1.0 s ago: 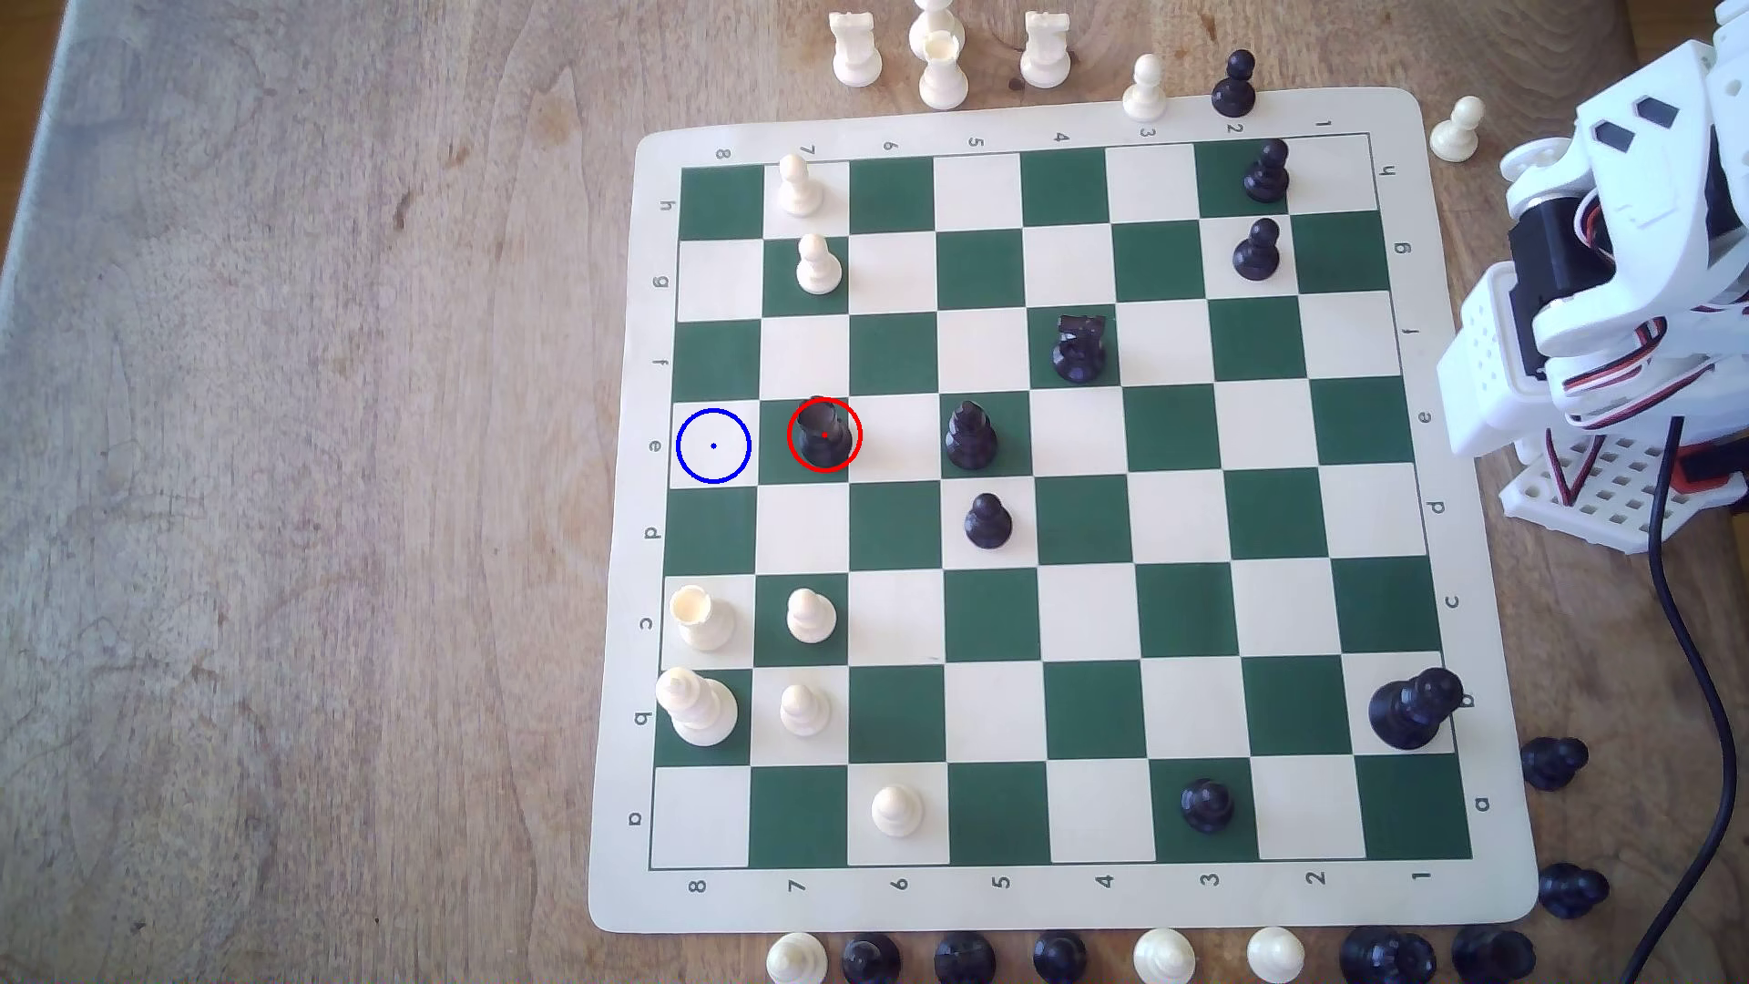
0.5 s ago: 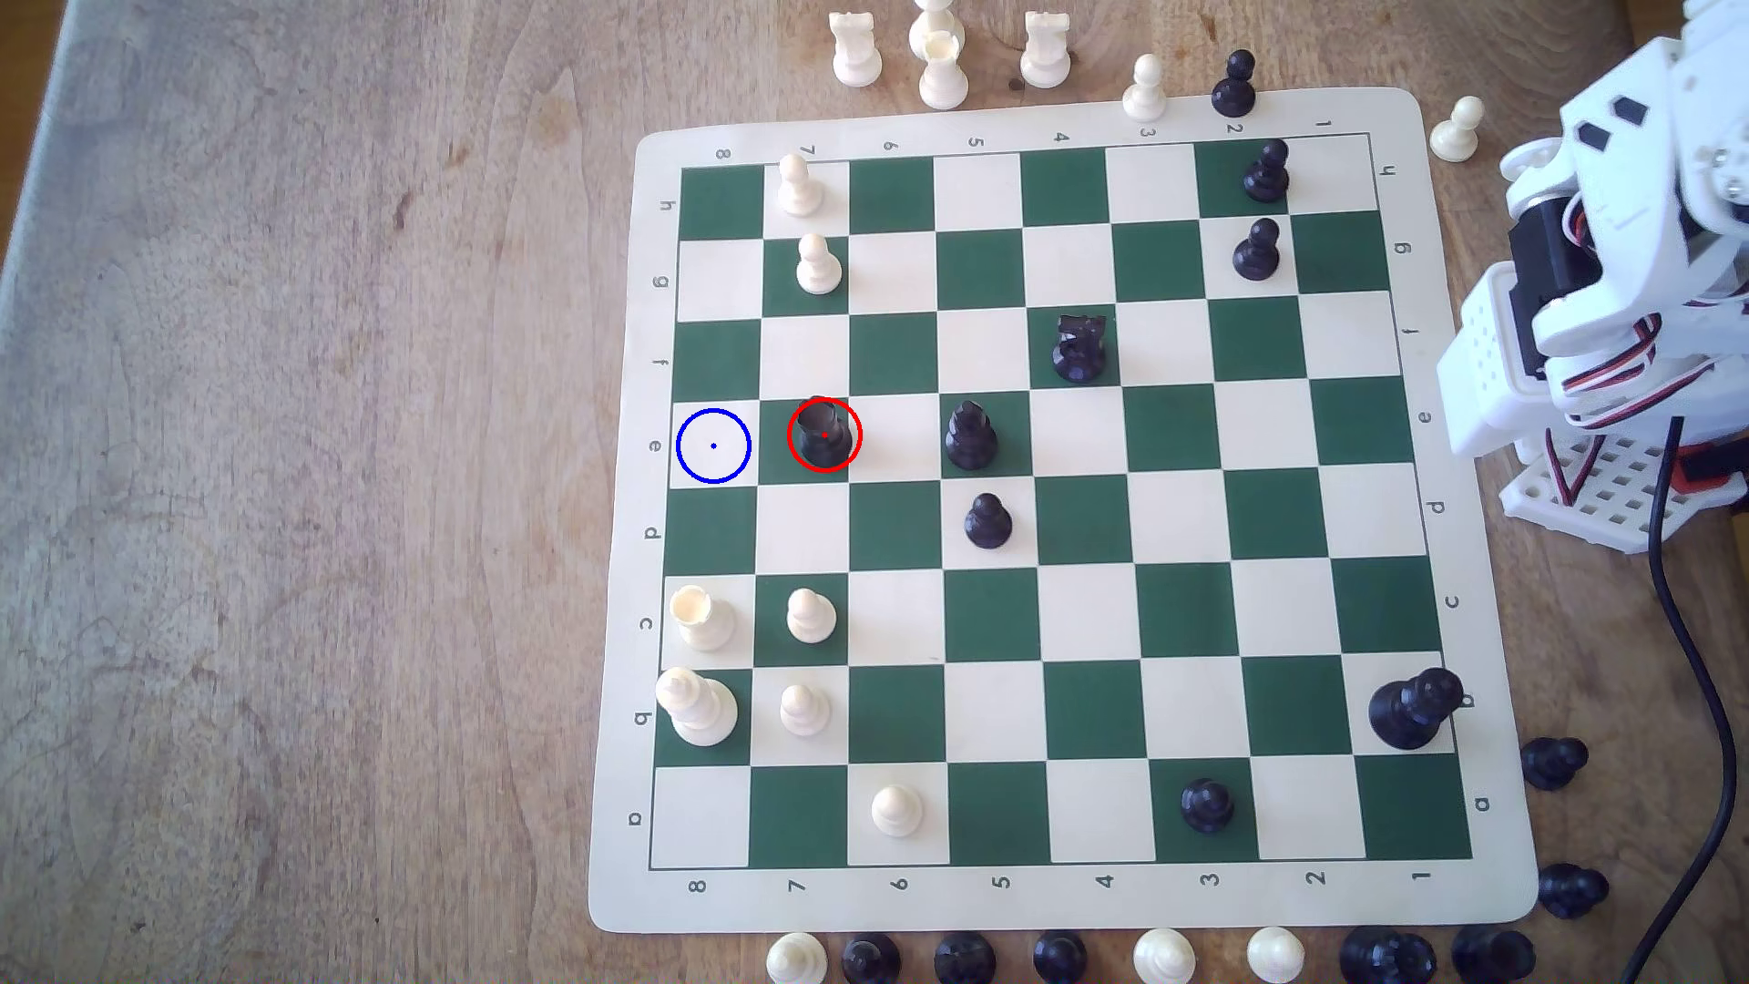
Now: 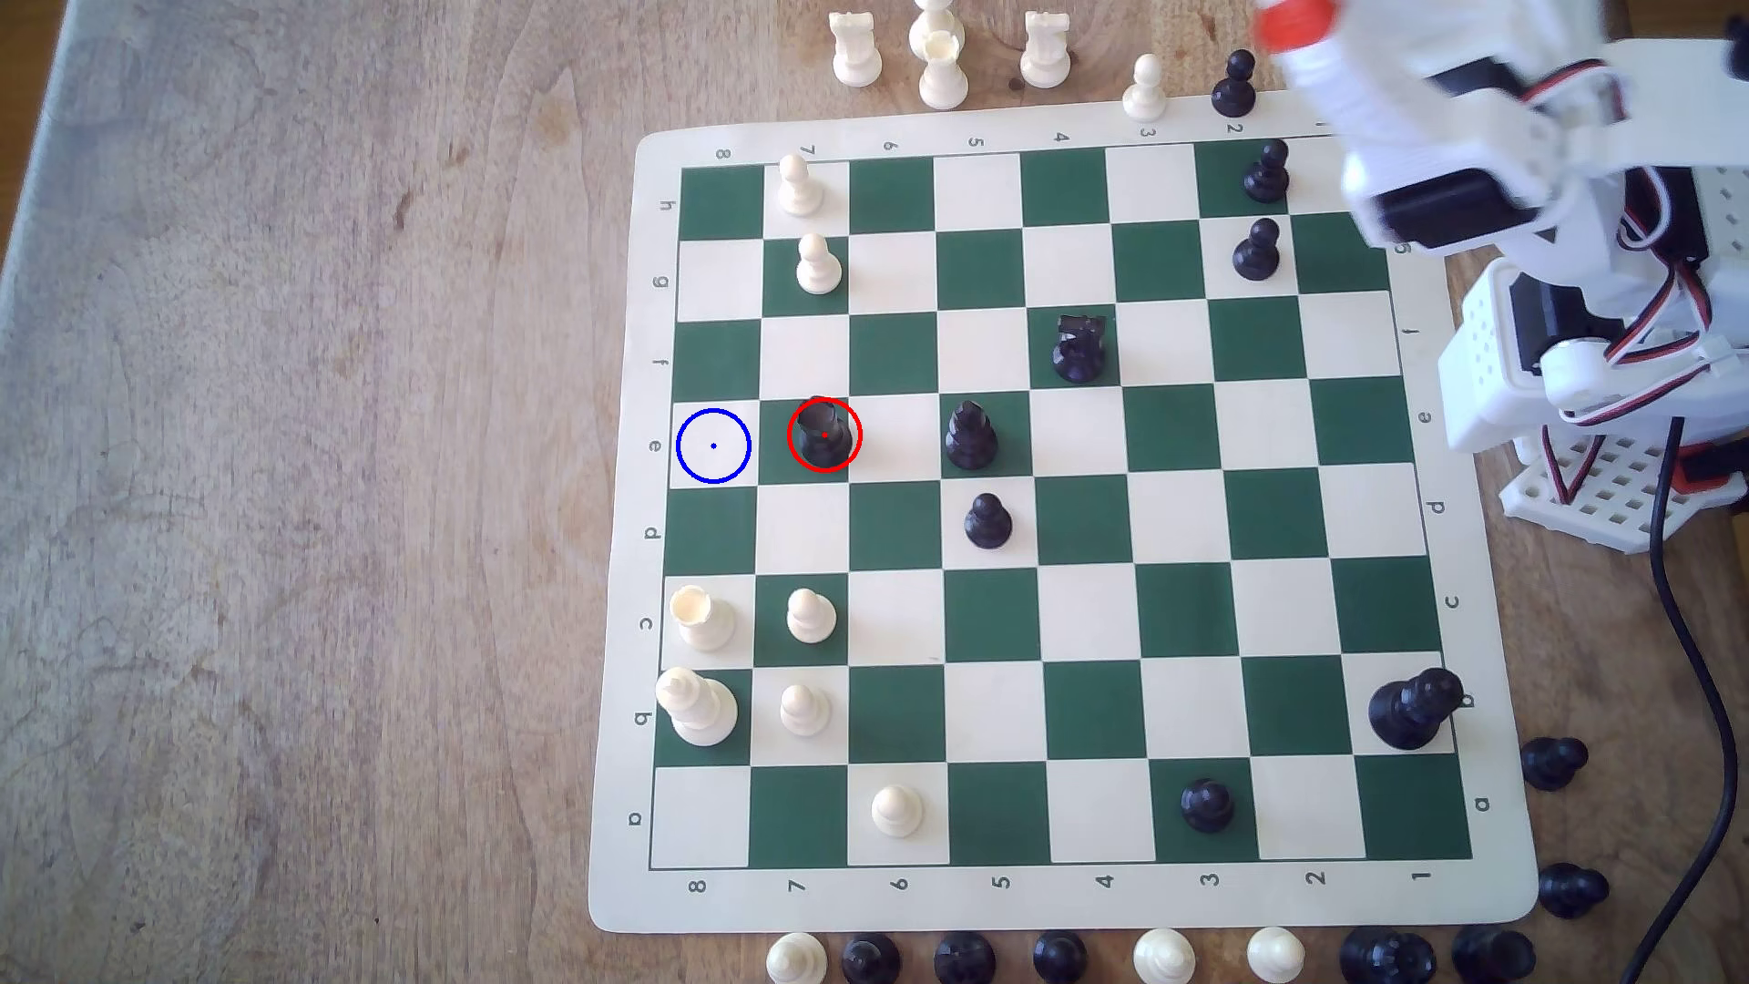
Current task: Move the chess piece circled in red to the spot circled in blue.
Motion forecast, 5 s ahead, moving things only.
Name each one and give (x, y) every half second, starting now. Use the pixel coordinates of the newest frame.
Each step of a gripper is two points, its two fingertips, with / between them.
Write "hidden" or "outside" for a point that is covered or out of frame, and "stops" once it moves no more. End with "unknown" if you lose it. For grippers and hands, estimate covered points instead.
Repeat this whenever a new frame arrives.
black rook: (825, 435) (825, 435) (825, 435) (825, 435) (825, 435) (825, 435) hidden (825, 435) (825, 435) (812, 430) (779, 426)
gripper: (1208, 27)/(1208, 27) (1038, 186)/(1038, 186) (938, 309)/(936, 276) (902, 358)/(901, 319) (839, 403)/(842, 348) (807, 394)/(813, 337) (811, 427)/(814, 374) (801, 438)/(805, 390) (803, 443)/(806, 401) (801, 446)/(802, 423) (737, 436)/(739, 412)

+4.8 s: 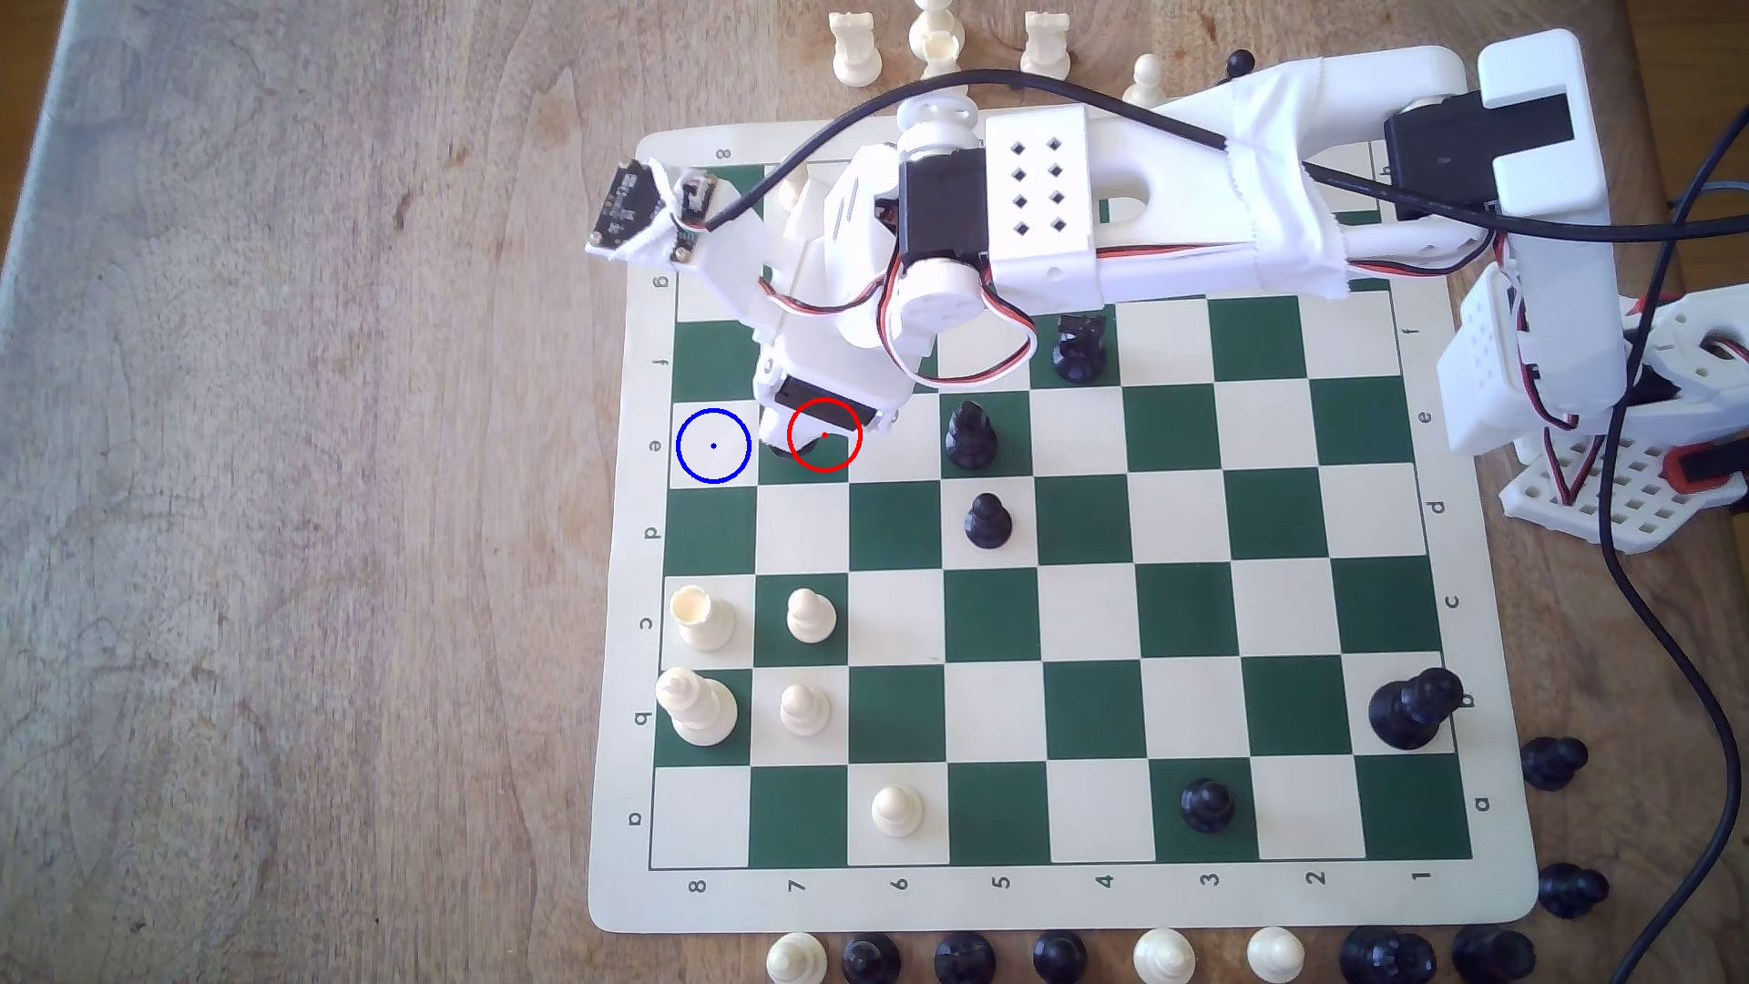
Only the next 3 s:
black rook: (792, 424) (759, 430) (725, 436) (714, 433) (713, 432) hidden hidden
gripper: (773, 436)/(774, 413) (718, 444)/(720, 421) (702, 442)/(705, 419) (691, 446)/(693, 424) (693, 439)/(696, 416) (698, 443)/(701, 420) (699, 444)/(704, 397)

